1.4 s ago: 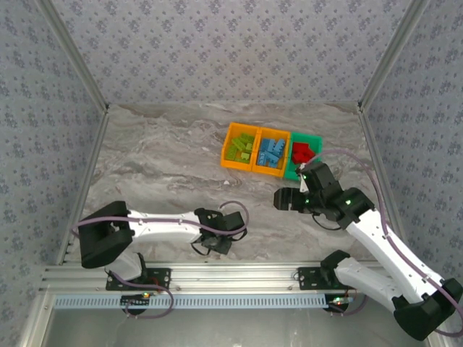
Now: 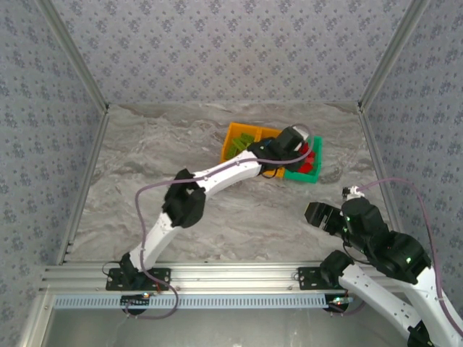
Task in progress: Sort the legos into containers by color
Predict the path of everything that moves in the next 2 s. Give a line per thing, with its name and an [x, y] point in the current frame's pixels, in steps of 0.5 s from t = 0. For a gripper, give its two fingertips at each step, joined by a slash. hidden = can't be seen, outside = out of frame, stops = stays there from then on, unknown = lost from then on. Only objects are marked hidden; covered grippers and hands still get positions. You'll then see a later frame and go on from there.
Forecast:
robot's left gripper: [289, 153]/[299, 159] [204, 155]/[224, 163] [136, 179]/[165, 181] [127, 183]/[153, 180] [130, 170]/[155, 167]
robot's right gripper: [309, 207]/[330, 215] [312, 199]/[340, 207] [321, 179]/[346, 186] [313, 164]/[338, 168] [311, 164]/[336, 167]

